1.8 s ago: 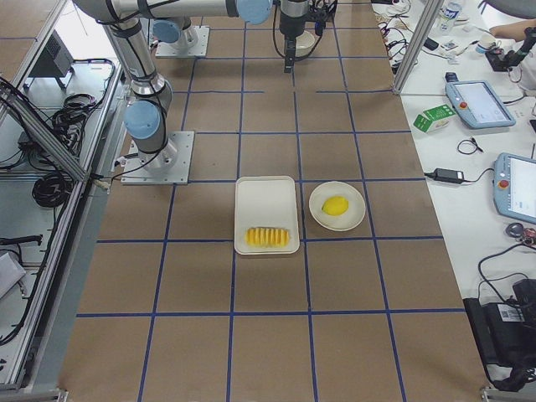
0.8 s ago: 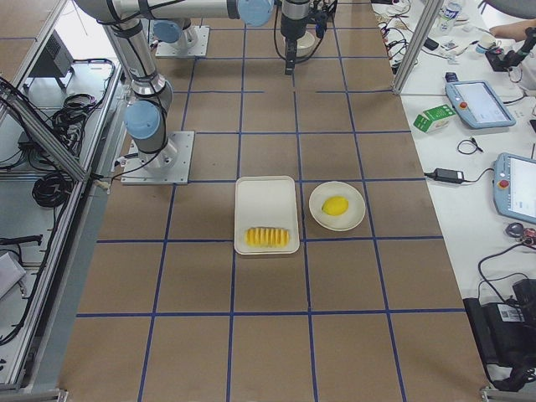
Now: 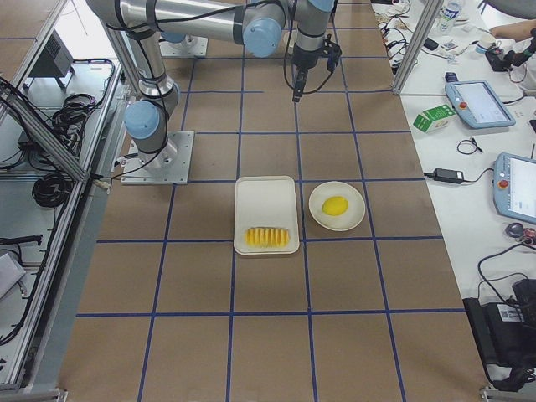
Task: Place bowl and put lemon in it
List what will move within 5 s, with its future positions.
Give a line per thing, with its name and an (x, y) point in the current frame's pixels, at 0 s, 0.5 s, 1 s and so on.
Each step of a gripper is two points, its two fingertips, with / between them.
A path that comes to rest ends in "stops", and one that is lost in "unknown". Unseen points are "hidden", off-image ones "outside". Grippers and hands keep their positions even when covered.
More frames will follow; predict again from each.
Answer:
white bowl: hidden hidden hidden (299, 44) (300, 43) (301, 42) (301, 46) (301, 56) (300, 66) (298, 73) (295, 78)
yellow lemon: (335, 205) (335, 205) (335, 205) (335, 205) (335, 205) (335, 205) (335, 202) (334, 194) (333, 187) (329, 159) (324, 122)
right gripper: (296, 101)/(297, 92) (309, 131)/(310, 120) (322, 160)/(322, 148) (335, 189)/(335, 176) (337, 200)/(335, 186) (338, 211)/(334, 195) (338, 212)/(334, 196) (337, 204)/(332, 189) (335, 196)/(331, 181) (330, 167)/(328, 153) (324, 130)/(325, 117)
left gripper: outside outside outside (300, 39)/(300, 33) (300, 37)/(300, 32) (300, 35)/(300, 31) (300, 38)/(300, 35) (299, 47)/(299, 44) (298, 57)/(298, 54) (296, 64)/(296, 60) (292, 70)/(292, 65)

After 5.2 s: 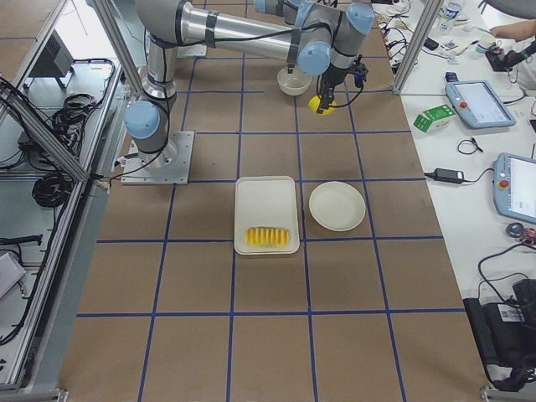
yellow lemon: (322, 105) (319, 86) (315, 68) (307, 65) (301, 68) (296, 75) (294, 78) (293, 80) stops
right gripper: (321, 112)/(323, 100) (317, 93)/(320, 81) (313, 74)/(317, 63) (305, 71)/(309, 60) (300, 74)/(303, 64) (294, 81)/(298, 71) (293, 83)/(296, 74) (292, 85)/(295, 76) (293, 85)/(296, 76) (297, 81)/(300, 71) (302, 76)/(305, 67)

